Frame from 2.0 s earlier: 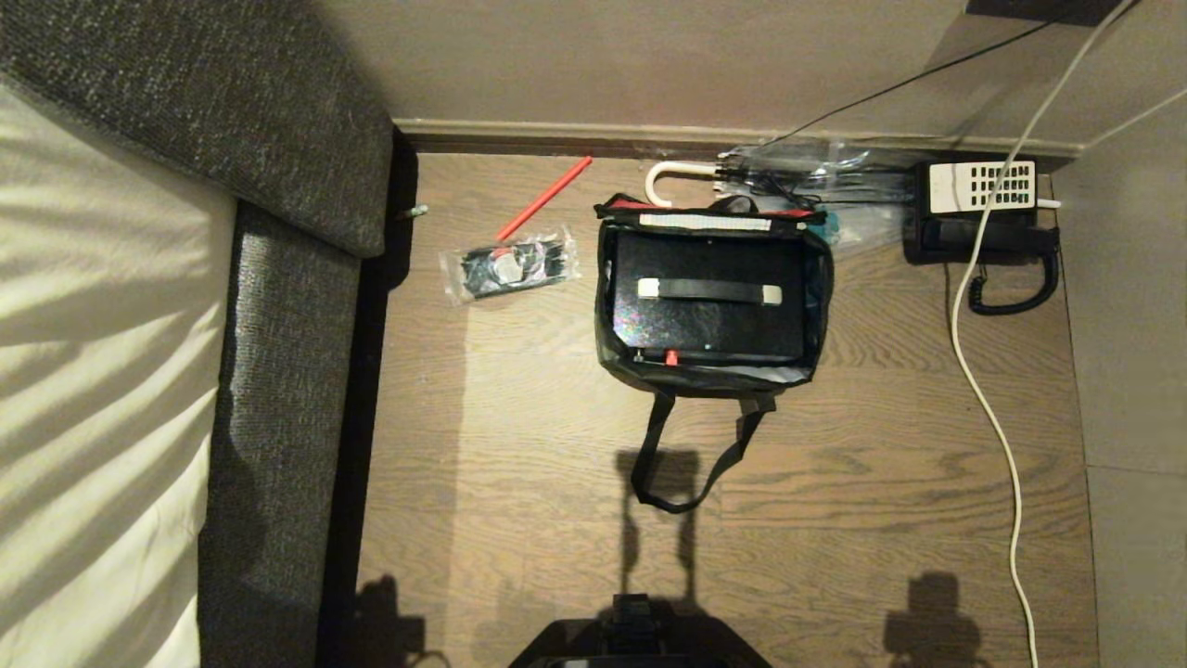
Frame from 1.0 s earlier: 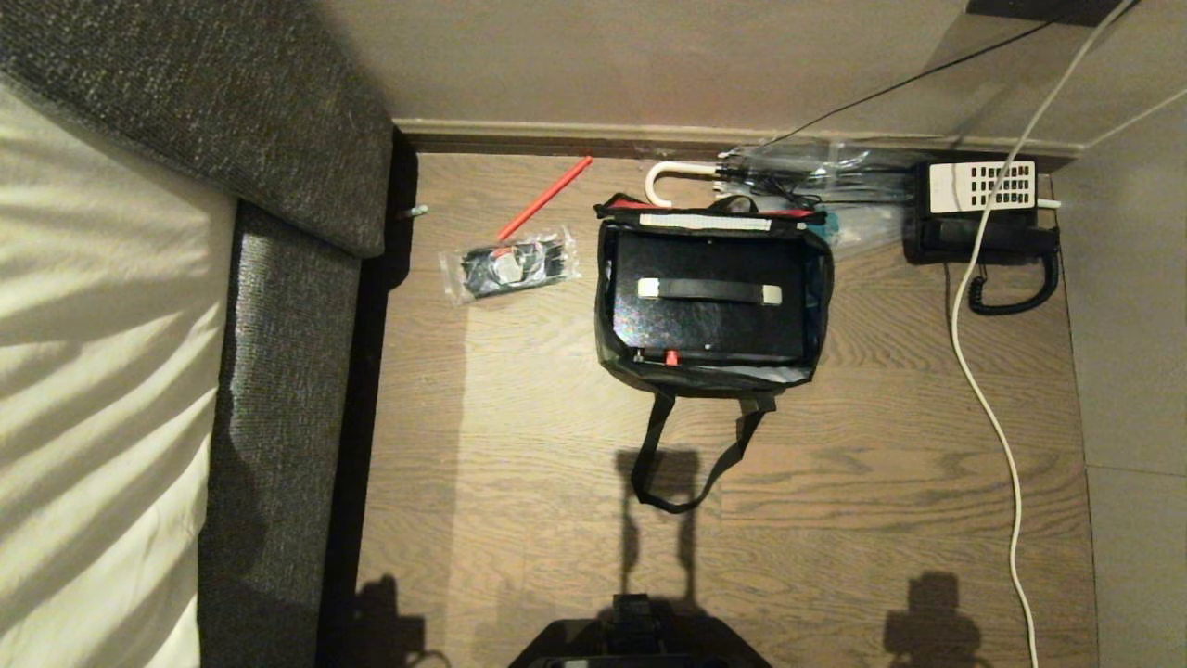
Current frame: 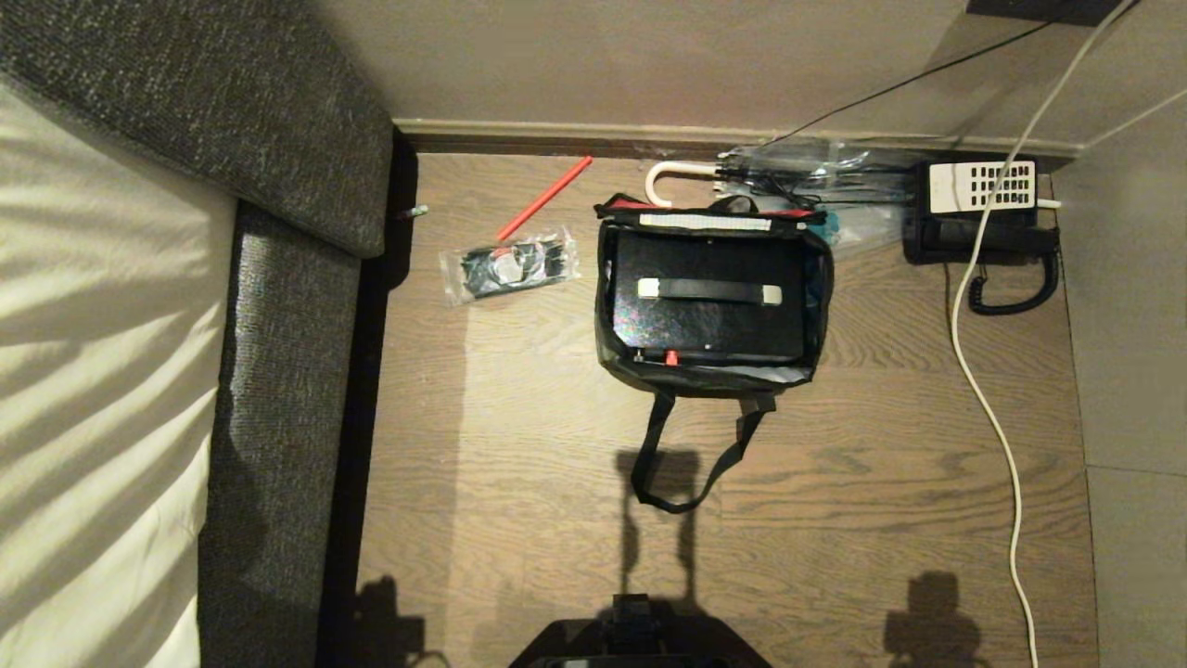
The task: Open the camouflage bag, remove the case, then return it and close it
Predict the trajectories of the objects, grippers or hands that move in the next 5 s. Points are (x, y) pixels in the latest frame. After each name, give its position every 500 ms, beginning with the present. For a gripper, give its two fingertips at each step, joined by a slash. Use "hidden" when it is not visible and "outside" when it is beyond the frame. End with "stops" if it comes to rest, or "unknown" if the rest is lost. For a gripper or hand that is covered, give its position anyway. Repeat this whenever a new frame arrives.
camouflage bag with red lining: (712, 301) (712, 301) (712, 301) (712, 301) (712, 301) (712, 301) (712, 301) (712, 302) (716, 325) (719, 343) (722, 390)
black case with handle: (709, 299) (709, 299) (709, 299) (709, 299) (709, 299) (709, 299) (709, 299) (709, 301) (712, 327) (714, 348) (718, 398)

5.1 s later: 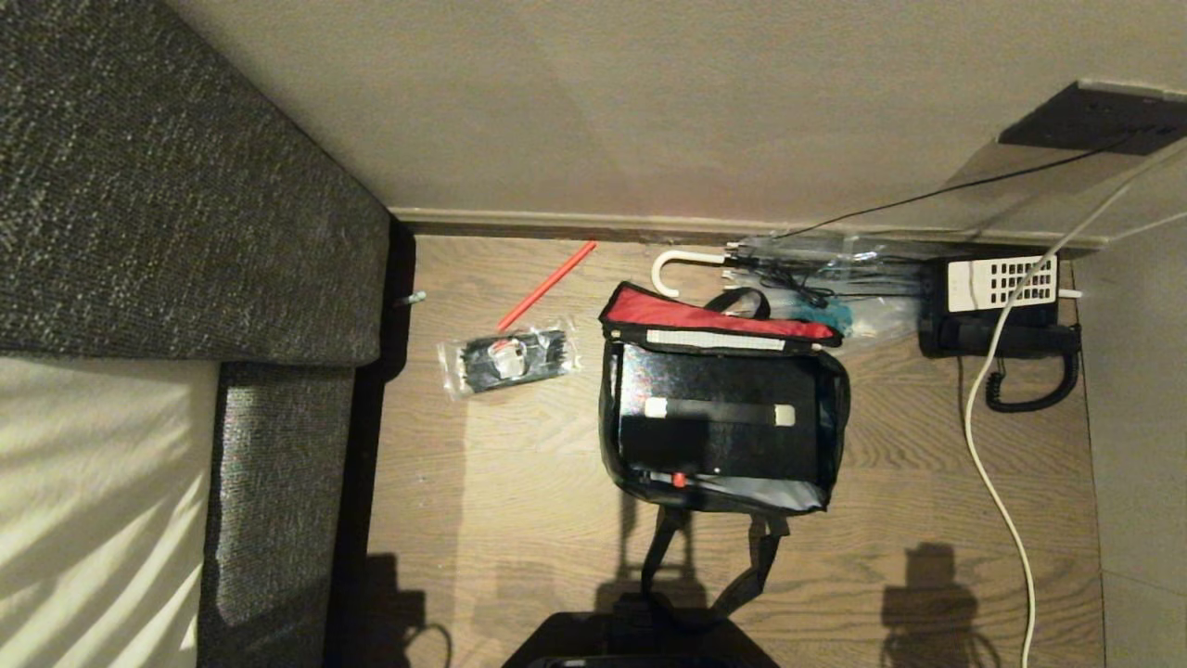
camouflage bag with red lining: (723, 405) (723, 405) (723, 405) (723, 405) (724, 403) (752, 396) (795, 384) stops
black case with handle: (720, 414) (720, 414) (720, 414) (720, 414) (721, 413) (748, 404) (793, 391) stops
robot's left gripper: outside outside outside outside outside (299, 354)/(303, 351) (356, 381)/(359, 377) (33, 442)/(37, 437) outside outside outside
robot's right gripper: outside outside outside outside outside (1054, 308)/(1056, 309) (998, 324)/(1001, 324) (1008, 337)/(1010, 337) (1017, 341)/(1019, 341) (1026, 350)/(1028, 350) (1051, 327)/(1053, 327)

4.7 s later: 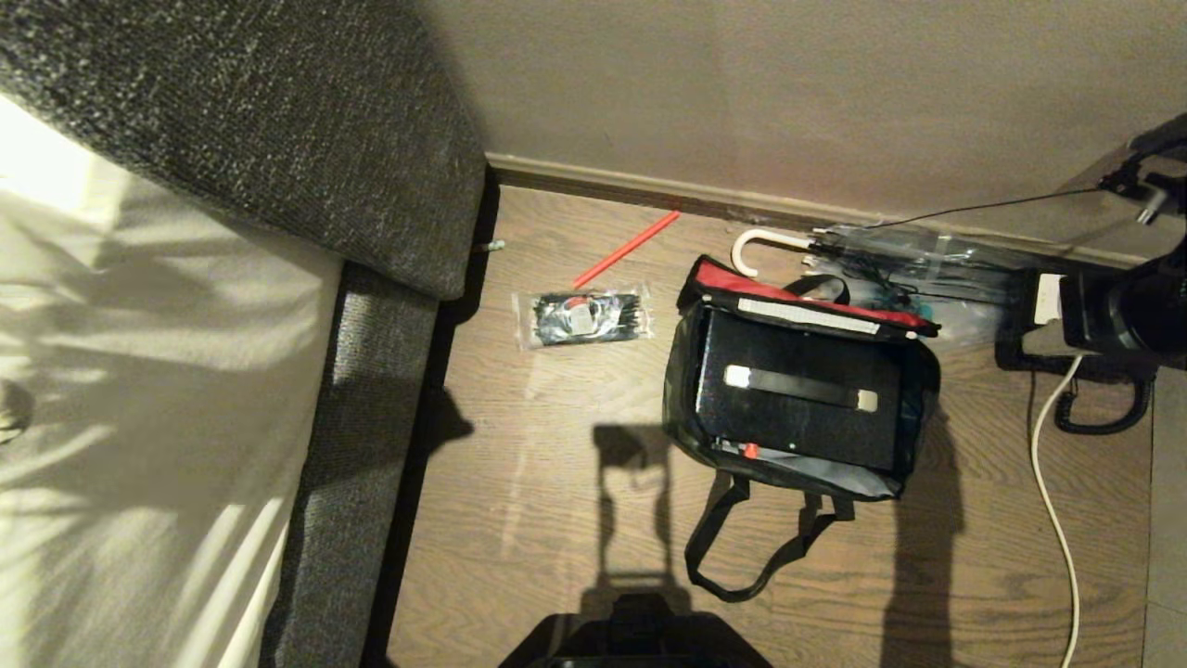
camouflage bag with red lining: (801, 382) (801, 382) (800, 382) (800, 382) (799, 382) (799, 382) (799, 382) (799, 382) (799, 382) (755, 380) (746, 376)
black case with handle: (799, 390) (799, 390) (799, 390) (798, 390) (798, 390) (798, 390) (798, 390) (798, 390) (798, 390) (749, 388) (742, 383)
robot's right gripper: (1031, 342)/(1034, 343) (1086, 307)/(1089, 308) (1130, 327)/(1133, 328) outside outside outside outside outside stops

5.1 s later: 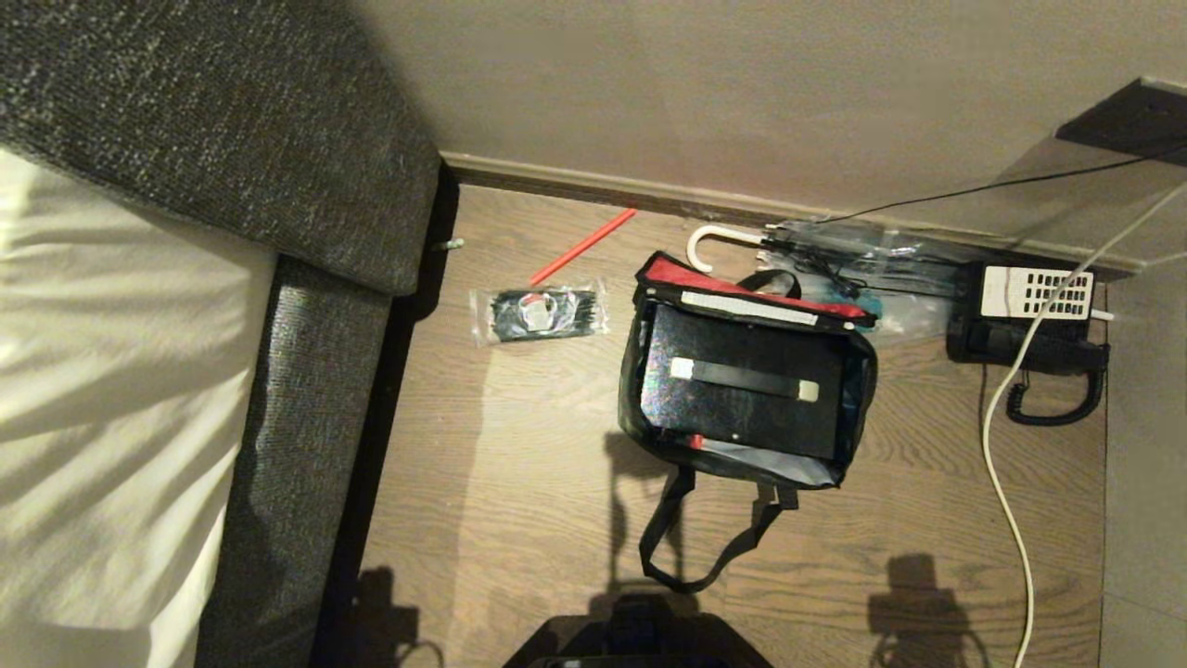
camouflage bag with red lining: (746, 375) (746, 377) (666, 377) (581, 377) (616, 377) (713, 378) (736, 374) (714, 370) (686, 367) (664, 366) (664, 366)
black case with handle: (742, 382) (742, 384) (665, 382) (582, 381) (616, 382) (711, 385) (733, 381) (711, 377) (684, 374) (662, 371) (662, 371)

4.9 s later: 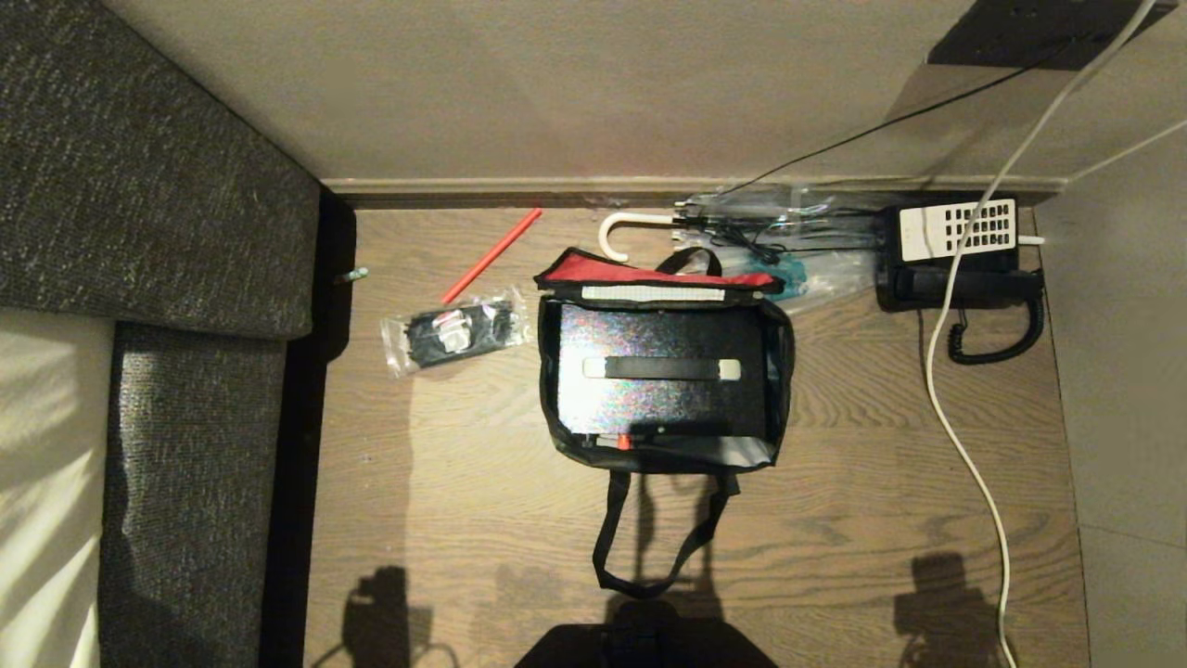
camouflage bag with red lining: (664, 366) (664, 366) (663, 371) (661, 386) (657, 406) stops
black case with handle: (662, 371) (662, 371) (661, 378) (657, 392) (653, 410) stops
robot's left gripper: outside outside outside outside outside outside outside (311, 252)/(313, 248) (480, 322)/(482, 320) (498, 355)/(500, 354) (502, 367)/(505, 365)
robot's right gripper: outside outside outside outside outside outside outside (1085, 255)/(1087, 256) (935, 322)/(937, 323) (884, 359)/(886, 359) (827, 350)/(829, 351)

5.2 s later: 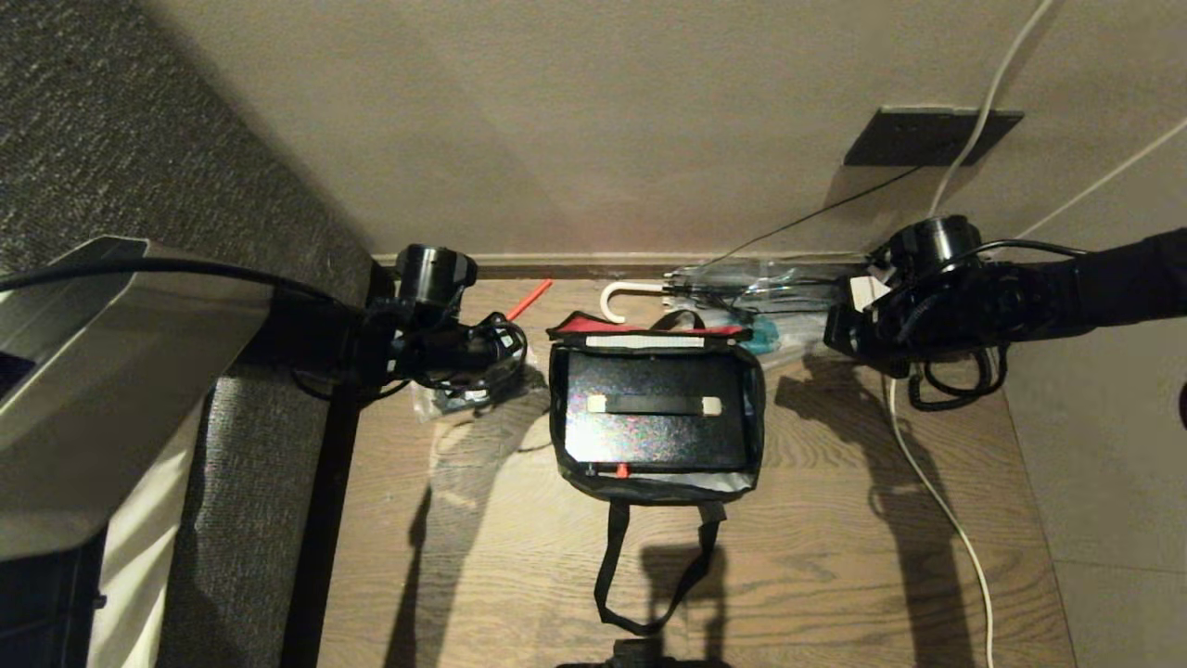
robot's right gripper: (815, 349)/(816, 349) (770, 328)/(778, 333) (740, 311)/(768, 338) (727, 301)/(757, 339) (723, 304)/(744, 332) (731, 318)/(732, 320) (733, 326)/(735, 328) (737, 356)/(739, 357) (734, 361)/(736, 362) (724, 362)/(744, 369) (720, 356)/(755, 371)

